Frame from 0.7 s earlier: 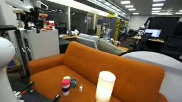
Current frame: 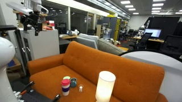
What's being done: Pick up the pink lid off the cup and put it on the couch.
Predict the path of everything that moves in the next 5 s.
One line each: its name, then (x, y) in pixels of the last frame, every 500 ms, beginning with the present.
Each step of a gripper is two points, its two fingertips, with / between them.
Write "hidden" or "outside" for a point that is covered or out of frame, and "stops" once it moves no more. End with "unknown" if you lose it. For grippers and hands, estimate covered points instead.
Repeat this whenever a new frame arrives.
black robot gripper: (26, 32)/(37, 36) (32, 37)/(41, 40) (39, 41)/(45, 45) (46, 46)/(50, 50) (55, 58)/(56, 61) (59, 63)/(60, 66) (59, 65)/(59, 67) (59, 71)/(59, 74) (60, 77)/(60, 80) (60, 77)/(60, 80) (61, 78)/(61, 82)

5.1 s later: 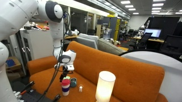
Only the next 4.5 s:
pink lid: (66, 82) (66, 82) (66, 82) (66, 81) (66, 81) (70, 82) (73, 83) (75, 90) (75, 96) (75, 97)
black robot gripper: (61, 79)/(61, 82) (61, 81)/(62, 83) (62, 81)/(62, 83) (62, 81)/(62, 82) (63, 80)/(63, 82) (65, 81)/(66, 82) (68, 81)/(69, 83) (71, 88)/(71, 90) (71, 93)/(72, 95) (70, 91)/(75, 94)

